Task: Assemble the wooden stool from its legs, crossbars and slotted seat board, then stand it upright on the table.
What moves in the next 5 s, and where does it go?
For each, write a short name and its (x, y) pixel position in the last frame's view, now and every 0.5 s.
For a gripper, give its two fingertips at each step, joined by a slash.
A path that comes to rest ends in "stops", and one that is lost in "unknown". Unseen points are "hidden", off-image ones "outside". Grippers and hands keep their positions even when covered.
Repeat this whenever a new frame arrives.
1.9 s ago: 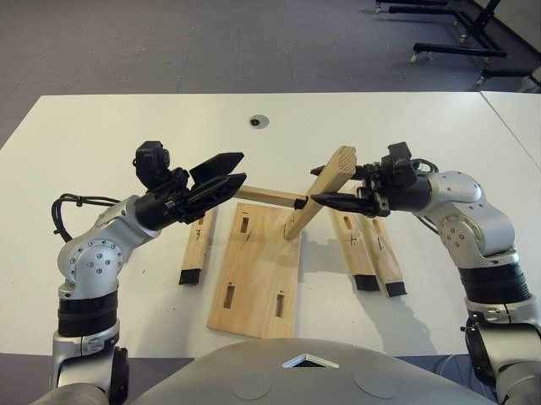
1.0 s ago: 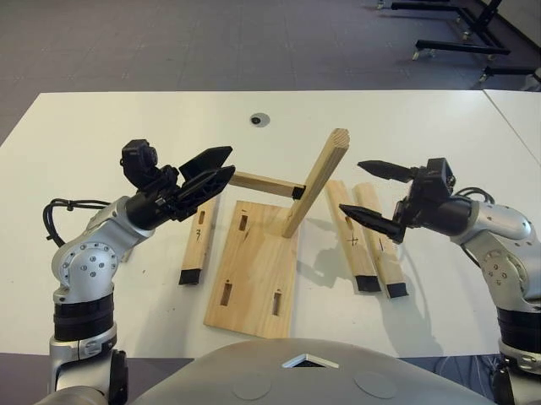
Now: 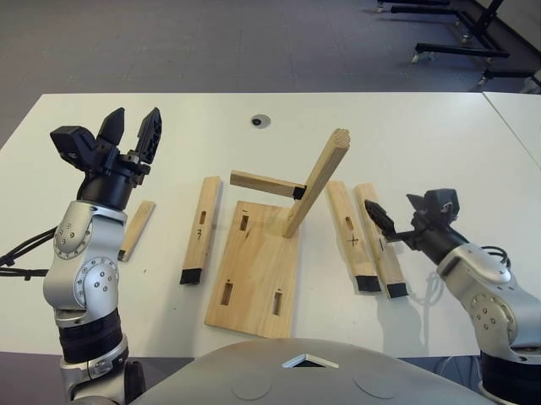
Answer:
wooden leg marked 1: (380, 240) (382, 240) (386, 238) (376, 212) (365, 135) (338, 95) (281, 114) (276, 120) (278, 128) (284, 129) (288, 130)
left gripper: (123, 108)/(157, 107) (142, 101)/(177, 104) (147, 102)/(182, 105) (165, 100)/(196, 107) (232, 96)/(245, 117) (282, 101)/(282, 131) (312, 125)/(314, 155) (315, 134)/(317, 160) (316, 145)/(319, 167) (311, 148)/(319, 178) (310, 147)/(320, 185)
right gripper: (407, 195)/(365, 200) (405, 226)/(365, 231) (399, 235)/(368, 240) (391, 213)/(368, 218) (379, 146)/(360, 163) (357, 116)/(340, 143) (314, 151)/(300, 183) (312, 159)/(297, 190) (312, 166)/(297, 195) (315, 167)/(300, 197) (319, 167)/(305, 198)

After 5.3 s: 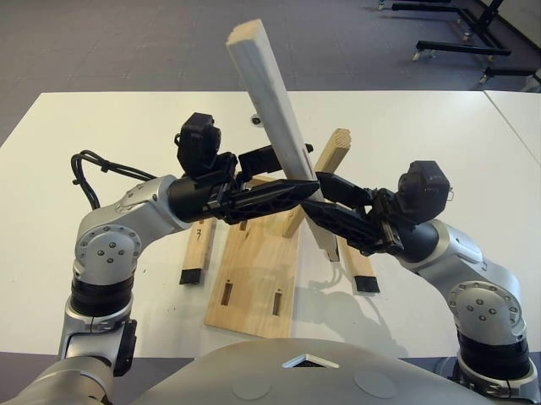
slotted wooden seat board: (253, 267) (253, 267) (253, 267) (253, 267) (253, 267) (253, 267) (253, 267) (253, 267) (253, 267) (258, 271) (265, 280)
wooden crossbar with black tape: (268, 185) hidden hidden hidden hidden (268, 185) (268, 185) (268, 185) (268, 185) (270, 187) (268, 196)
wooden leg marked 1: (285, 139) (284, 151) (283, 159) (282, 161) (283, 169) (270, 168) (216, 150) (196, 157) (207, 176) (205, 185) (202, 194)
left gripper: (313, 148)/(320, 185) (314, 149)/(320, 178) (315, 151)/(320, 175) (314, 153)/(318, 178) (314, 161)/(318, 186) (299, 160)/(303, 183) (244, 145)/(251, 171) (220, 151)/(227, 175) (227, 168)/(233, 192) (225, 175)/(231, 197) (225, 186)/(228, 210)
right gripper: (315, 173)/(300, 202) (311, 181)/(298, 208) (307, 186)/(295, 213) (304, 188)/(292, 215) (306, 193)/(294, 220) (343, 156)/(338, 191) (421, 87)/(433, 120) (419, 72)/(434, 106) (407, 69)/(422, 105) (399, 75)/(413, 110) (400, 76)/(415, 109)

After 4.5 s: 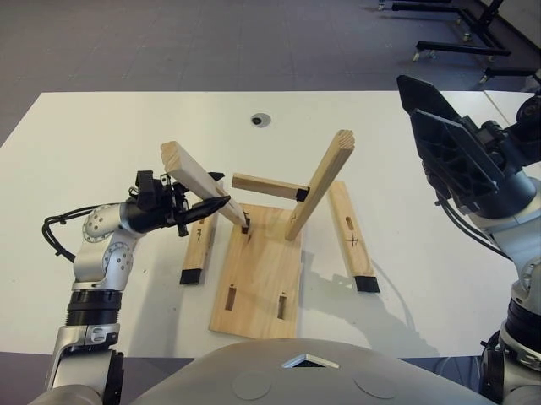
slotted wooden seat board: (258, 271) (265, 280) (269, 284) (270, 283) (271, 286) (274, 285) (277, 285) stops
wooden leg marked 2: (321, 184) (320, 189) (319, 190) (318, 188) (314, 188) (318, 188) (322, 189) (322, 190) (322, 190) (325, 192) (330, 194)
wooden crossbar with black tape: (270, 187) (268, 196) (267, 200) (267, 199) (263, 202) (266, 202) (270, 202) (270, 202) (271, 203) (273, 205) (277, 207)
wooden leg marked 1: (205, 185) (202, 194) (202, 200) (202, 202) (198, 200) (204, 197) (211, 197) (213, 195) (216, 195) (221, 198) (225, 199)
left gripper: (225, 175)/(231, 197) (225, 186)/(228, 210) (227, 194)/(228, 218) (228, 196)/(228, 220) (223, 194)/(221, 217) (228, 192)/(227, 214) (235, 192)/(233, 213) (237, 190)/(235, 211) (239, 190)/(238, 211) (245, 195)/(243, 216) (250, 197)/(247, 218)
right gripper: (399, 75)/(413, 110) (400, 76)/(415, 109) (399, 75)/(415, 107) (391, 77)/(407, 110) (373, 84)/(388, 121) (364, 88)/(382, 130) (374, 67)/(378, 105) (348, 100)/(344, 140) (331, 121)/(322, 162) (329, 122)/(319, 167) (325, 122)/(315, 170)

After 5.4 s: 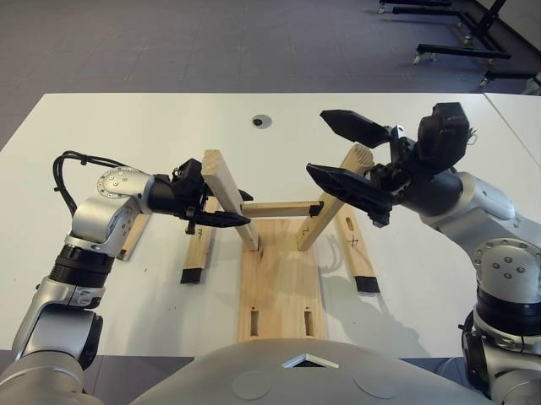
slotted wooden seat board: (280, 285) (280, 285) (281, 286) (281, 286) (281, 286) (281, 286) (283, 286) (288, 285) stops
wooden leg marked 2: (335, 195) (335, 195) (337, 197) (337, 197) (337, 197) (338, 197) (338, 197) (341, 196) (345, 195) stops
wooden crossbar with black tape: (281, 209) (281, 210) (283, 211) (283, 211) (283, 211) (284, 211) (285, 211) (287, 210) (292, 211) (296, 211) (291, 211)
wooden leg marked 1: (229, 200) (229, 201) (231, 202) (231, 202) (231, 202) (231, 202) (233, 202) (236, 203) (240, 204) (244, 204) (238, 205)
left gripper: (254, 199)/(251, 221) (254, 199)/(252, 221) (255, 200)/(254, 223) (255, 200)/(254, 223) (255, 201)/(254, 223) (256, 201)/(254, 224) (257, 202)/(255, 224) (259, 200)/(260, 222) (263, 201)/(263, 223) (267, 202)/(266, 224) (262, 203)/(261, 225)
right gripper: (320, 113)/(306, 165) (296, 49)/(260, 144) (258, 118)/(258, 192) (255, 131)/(258, 199) (252, 144)/(258, 206) (254, 147)/(261, 208) (255, 149)/(263, 208) (257, 148)/(264, 207) (277, 123)/(273, 190) (298, 98)/(281, 174) (513, 89)/(485, 112)

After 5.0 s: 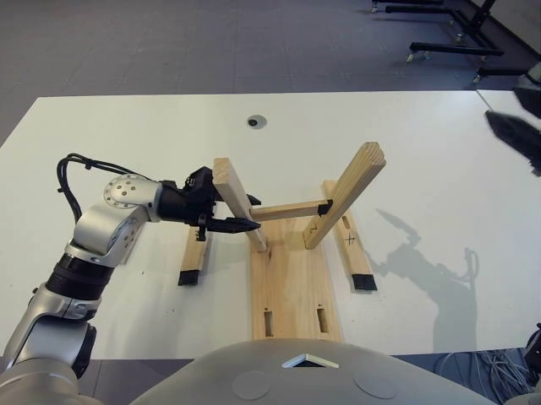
slotted wooden seat board: (292, 284) (291, 284) (288, 284) (285, 284) (283, 284) (282, 283) (280, 281) stops
wooden leg marked 2: (346, 194) (345, 195) (342, 195) (335, 196) (330, 194) (327, 191) (327, 189) (327, 188) (327, 188) (327, 188) (330, 193)
wooden crossbar with black tape: (291, 211) (290, 211) (287, 211) (283, 211) (277, 211) (276, 207) stops
wooden leg marked 1: (238, 205) (237, 205) (235, 204) (231, 204) (224, 206) (225, 200) (226, 196) stops
left gripper: (262, 203)/(261, 225) (261, 203)/(260, 226) (258, 203)/(256, 226) (255, 203)/(253, 226) (240, 212)/(247, 245) (246, 196)/(249, 235) (214, 172)/(221, 213) (147, 104)/(172, 149) (203, 39)/(236, 56) (237, 0)/(274, 0) (241, 29)/(276, 34)
right gripper: (513, 89)/(485, 112) (426, 119)/(412, 149) (370, 138)/(365, 170) (364, 140)/(359, 170) (357, 137)/(351, 171) (369, 130)/(361, 168) (429, 90)/(423, 129) (486, 40)/(476, 74) (428, 15)/(403, 28) (385, 0)/(351, 0) (355, 28)/(318, 44)

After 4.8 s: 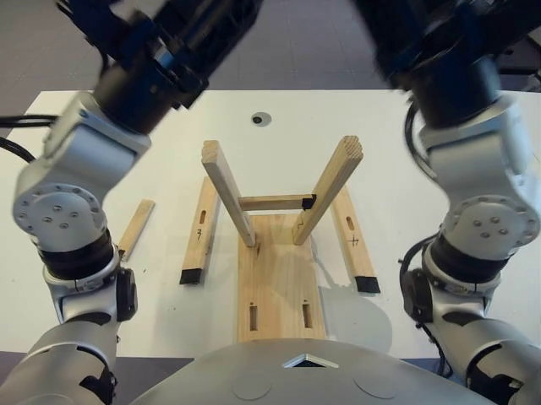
slotted wooden seat board: (278, 279) (275, 285) (273, 283) (273, 283) (272, 280) (271, 261) (285, 230) (285, 222) stops
wooden leg marked 2: (328, 188) (333, 200) (333, 197) (331, 197) (331, 194) (329, 177) (325, 142) (325, 135) stops
wooden crossbar with black tape: (276, 202) (278, 210) (279, 208) (278, 208) (278, 205) (278, 186) (280, 155) (282, 148) stops
wooden leg marked 1: (227, 192) (227, 198) (227, 196) (227, 195) (229, 192) (231, 174) (237, 147) (240, 139) stops
left gripper: (237, 0)/(272, 0) (247, 73)/(281, 85) (226, 13)/(260, 24) (198, 170)/(192, 197) (247, 227)/(242, 249) (254, 223)/(263, 238) (252, 196)/(268, 211) (246, 180)/(262, 194) (228, 160)/(249, 176) (176, 152)/(206, 166) (135, 153)/(169, 167)
right gripper: (372, 0)/(338, 0) (330, 70)/(288, 110) (395, 16)/(361, 35) (391, 201)/(391, 223) (309, 237)/(310, 268) (292, 233)/(289, 259) (296, 196)/(284, 217) (305, 184)/(292, 205) (338, 171)/(321, 195) (364, 184)/(345, 206) (370, 196)/(350, 214)

